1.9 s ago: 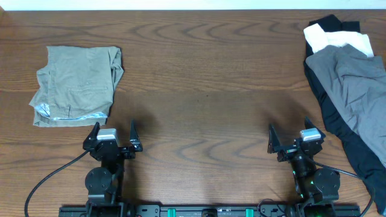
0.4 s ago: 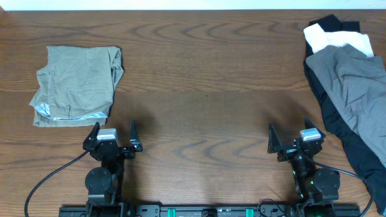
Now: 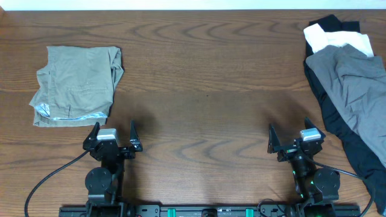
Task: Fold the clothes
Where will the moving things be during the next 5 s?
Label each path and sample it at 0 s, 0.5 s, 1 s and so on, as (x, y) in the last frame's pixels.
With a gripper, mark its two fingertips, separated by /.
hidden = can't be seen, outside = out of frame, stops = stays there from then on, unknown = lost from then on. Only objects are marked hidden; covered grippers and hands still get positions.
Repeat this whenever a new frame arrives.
robot's left gripper: (100, 123)/(132, 121) (102, 126)/(133, 123) (99, 114)/(132, 111) (103, 106)/(136, 105) stops
robot's right gripper: (270, 125)/(302, 118) (275, 121)/(309, 117) (282, 106)/(317, 104) (284, 83)/(319, 80) outside outside outside outside outside outside outside

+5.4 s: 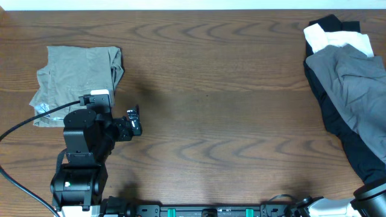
grey shorts: (364, 98) (364, 98) (364, 98) (361, 93) (314, 53) (285, 63) (246, 78) (212, 93) (213, 93) (212, 93) (195, 99)
robot's left gripper: (104, 107)/(137, 106) (104, 107)/(137, 106) (104, 107)/(137, 106) (104, 107)/(137, 106) (105, 107)/(137, 106) (105, 107)/(138, 106) (105, 107)/(138, 106) (113, 107)/(145, 108) (132, 104)/(158, 102) (165, 115)/(166, 115) (122, 101)/(138, 99)
robot's right gripper: outside outside outside outside (251, 77)/(251, 77) (244, 63)/(244, 63) (190, 82)/(198, 72) (230, 81)/(259, 68) (246, 87)/(277, 77) (252, 87)/(281, 79) (256, 101)/(283, 97)

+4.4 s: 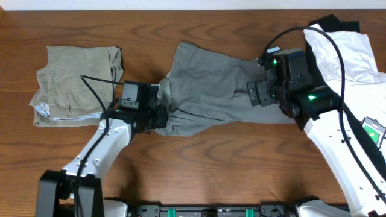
grey shorts: (215, 92) (198, 98) (185, 102) (185, 102) (192, 97) (212, 89) (215, 95) stops
robot's left gripper: (166, 115)/(167, 115) (126, 95)/(132, 94) (120, 105)/(142, 102) (120, 105)/(143, 102) (120, 96)/(142, 93) (120, 96)/(143, 93) (123, 94)/(145, 92) (124, 95)/(146, 93) (125, 97)/(147, 95) (126, 99)/(148, 96) (124, 104)/(146, 101)
robot's right gripper: (250, 87)/(279, 79) (259, 97)/(288, 93) (237, 117)/(259, 113) (233, 94)/(241, 93) (249, 55)/(249, 55) (276, 84)/(276, 84) (282, 98)/(287, 97) (251, 39)/(269, 35) (210, 52)/(226, 43) (209, 58)/(209, 58) (207, 60)/(207, 60)

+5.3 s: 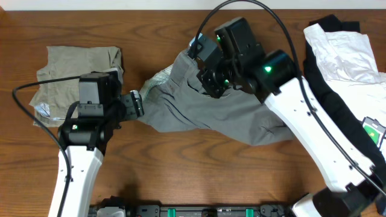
grey shorts: (217, 100) (220, 96) (219, 81) (218, 73) (215, 74) (208, 77) (200, 71) (172, 75) (189, 77) (225, 87) (242, 96)
robot's left gripper: (118, 100)/(140, 97) (115, 104)/(138, 100) (114, 107)/(140, 104) (120, 102)/(150, 98) (122, 98)/(151, 95) (135, 80)/(136, 80) (113, 72)/(114, 72) (71, 67)/(72, 66) (91, 32)/(92, 32) (122, 48)/(141, 47) (150, 92)/(169, 92)
robot's right gripper: (200, 76)/(200, 76) (217, 51)/(217, 51) (223, 33)/(223, 33) (229, 23)/(229, 23) (204, 29)/(204, 29) (215, 18)/(215, 18) (230, 15)/(230, 15) (240, 22)/(240, 22) (269, 17)/(269, 17) (310, 18)/(322, 21) (321, 34)/(338, 39)

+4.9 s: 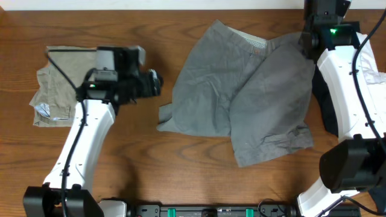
grey shorts: (242, 96) (242, 96) (235, 92) (227, 88) (224, 86) (223, 86) (223, 87) (217, 89) (210, 89) (207, 89) (207, 89)
robot's left gripper: (146, 85)/(164, 84) (158, 113)/(176, 115) (169, 123)/(170, 123) (130, 52)/(153, 53) (139, 109)/(167, 107) (164, 127)/(188, 131) (177, 134)/(195, 137) (175, 141)/(175, 141) (121, 104)/(143, 101) (143, 121)/(166, 119) (158, 124)/(180, 125)
robot's right gripper: (320, 33)/(337, 38) (324, 37)/(342, 42) (320, 40)/(337, 45) (315, 50)/(331, 54) (313, 51)/(330, 54) (313, 52)/(329, 56) (313, 53)/(329, 57) (313, 56)/(329, 59) (301, 58)/(319, 61) (288, 79)/(309, 83) (278, 96)/(297, 100)

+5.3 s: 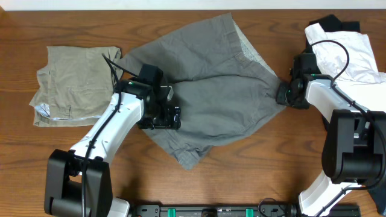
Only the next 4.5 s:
grey shorts: (206, 89) (224, 105) (241, 113) (242, 115) stops
robot's left gripper: (158, 124)/(180, 125) (158, 124)/(180, 125) (153, 122)/(176, 124) (147, 78)/(174, 80) (144, 62)/(171, 63) (148, 65)/(172, 65) (168, 75)/(182, 76) (172, 72)/(172, 72) (157, 61)/(164, 60) (132, 57)/(142, 54)
robot's right gripper: (281, 98)/(290, 101) (310, 128)/(310, 128) (323, 134)/(330, 138) (311, 81)/(316, 83) (273, 76)/(274, 76) (272, 86)/(274, 86) (271, 87)/(274, 88) stops

